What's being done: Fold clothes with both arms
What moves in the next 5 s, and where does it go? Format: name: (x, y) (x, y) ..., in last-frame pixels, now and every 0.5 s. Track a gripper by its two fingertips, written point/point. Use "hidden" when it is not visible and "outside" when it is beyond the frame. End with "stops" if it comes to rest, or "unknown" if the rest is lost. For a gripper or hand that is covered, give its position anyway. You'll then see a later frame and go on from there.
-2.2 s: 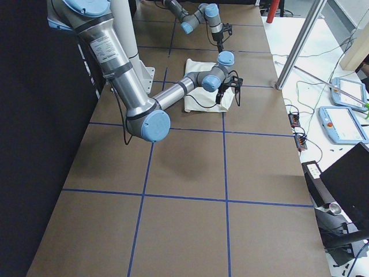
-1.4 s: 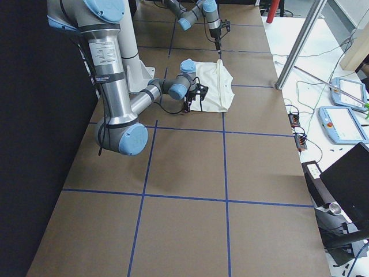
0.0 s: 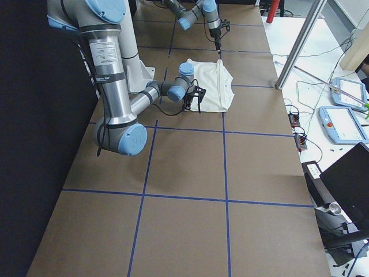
cream white shirt: (208, 86) (199, 91) (192, 93) (187, 95) (187, 95) (187, 95) (187, 95) (187, 95) (190, 92) (194, 90) (203, 88)
robot's left gripper: (220, 48)/(220, 54) (220, 48)/(220, 54) (220, 47)/(220, 54) (214, 51)/(214, 58) (198, 60)/(200, 67) (190, 62)/(194, 68) (186, 64)/(189, 69) (188, 67)/(189, 69) (192, 66)/(192, 67) (210, 64)/(211, 64) (230, 66)/(230, 66)
robot's right gripper: (188, 109)/(188, 109) (171, 110)/(171, 110) (151, 105)/(150, 106) (162, 91)/(158, 99) (176, 80)/(170, 92) (178, 81)/(172, 92) (178, 82)/(172, 93) stops

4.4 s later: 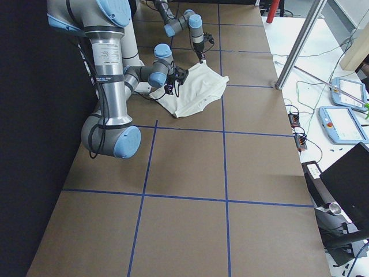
cream white shirt: (192, 91) (200, 88) (208, 86) (213, 85) stops
robot's left gripper: (204, 63)/(204, 63) (224, 65)/(225, 65) (238, 69)/(238, 69) (242, 66)/(243, 68) (242, 55)/(245, 61) (232, 46)/(233, 51) (228, 44)/(230, 49) (228, 44)/(229, 49) (227, 45)/(228, 51) stops
robot's right gripper: (179, 83)/(172, 94) (179, 84)/(173, 95) (179, 85)/(173, 96) (181, 83)/(175, 94) (186, 79)/(180, 91) (188, 80)/(185, 91) (184, 86)/(185, 94) (180, 90)/(181, 98) (178, 92)/(179, 100) (181, 95)/(181, 103) (186, 102)/(186, 110)

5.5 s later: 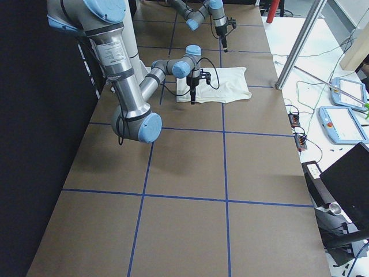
robot's left gripper: (225, 48)/(226, 53) (210, 55)/(213, 59) (185, 65)/(190, 69) (180, 67)/(185, 72) (178, 69)/(182, 72) (177, 70)/(180, 73) (177, 70)/(180, 73) (178, 71)/(178, 71) (176, 66)/(176, 67) stops
robot's right gripper: (192, 96)/(192, 104) (197, 80)/(198, 90) (197, 76)/(198, 87) (198, 74)/(198, 85) (198, 74)/(198, 85) (198, 74)/(198, 85) (198, 74)/(198, 85) (197, 74)/(197, 86) (194, 79)/(190, 89) (185, 84)/(178, 93) (181, 88)/(173, 97)

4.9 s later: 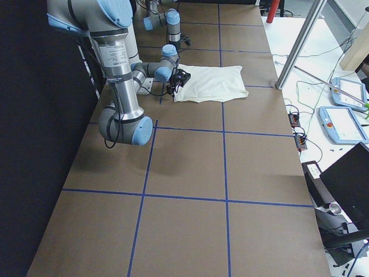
robot's left gripper: (176, 66)/(176, 67) (175, 66)/(176, 67) (175, 66)/(176, 67) (175, 66)/(176, 67) (175, 66)/(176, 67) (175, 67)/(175, 67) (175, 67)/(175, 67) (173, 64)/(174, 64) (166, 61)/(166, 61) (180, 58)/(180, 58) (204, 60)/(204, 60)
robot's right gripper: (181, 88)/(174, 96) (180, 91)/(172, 100) (181, 93)/(174, 101) (182, 94)/(174, 103) (182, 95)/(176, 102) (181, 97)/(179, 99) (182, 94)/(181, 95) (176, 89)/(176, 89) (169, 86)/(168, 86) (186, 88)/(185, 89) (207, 84)/(207, 85)

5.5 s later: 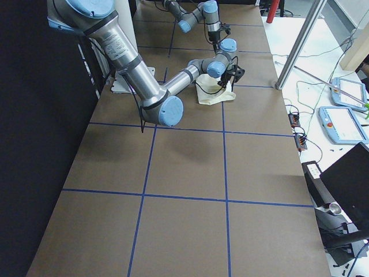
robot's left gripper: (218, 59)/(218, 59) (223, 65)/(223, 65) (224, 65)/(224, 65) (230, 58)/(231, 62) (225, 61)/(226, 64) (215, 68)/(217, 71) (208, 72)/(209, 74) (198, 72)/(199, 74) (190, 72)/(191, 73) (196, 64)/(196, 65) (223, 38)/(221, 40)
robot's right gripper: (225, 87)/(224, 88) (229, 89)/(229, 90) (231, 91)/(230, 92) (240, 89)/(234, 97) (243, 85)/(237, 96) (245, 83)/(239, 94) (246, 83)/(240, 93) (245, 82)/(239, 93) (245, 82)/(239, 93) (245, 87)/(240, 98) (245, 109)/(244, 122)

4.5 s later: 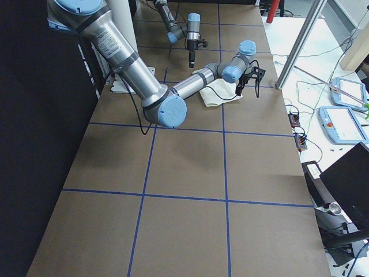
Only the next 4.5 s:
robot's left gripper: (195, 64)/(196, 65) (222, 38)/(221, 41) (233, 11)/(230, 17) outside outside outside stops
robot's right gripper: (245, 86)/(240, 98) (245, 109)/(244, 121) (238, 151)/(242, 168) (219, 178)/(222, 198) (209, 180)/(211, 202) (205, 180)/(206, 201) (204, 180)/(206, 201) (209, 176)/(208, 197) stops

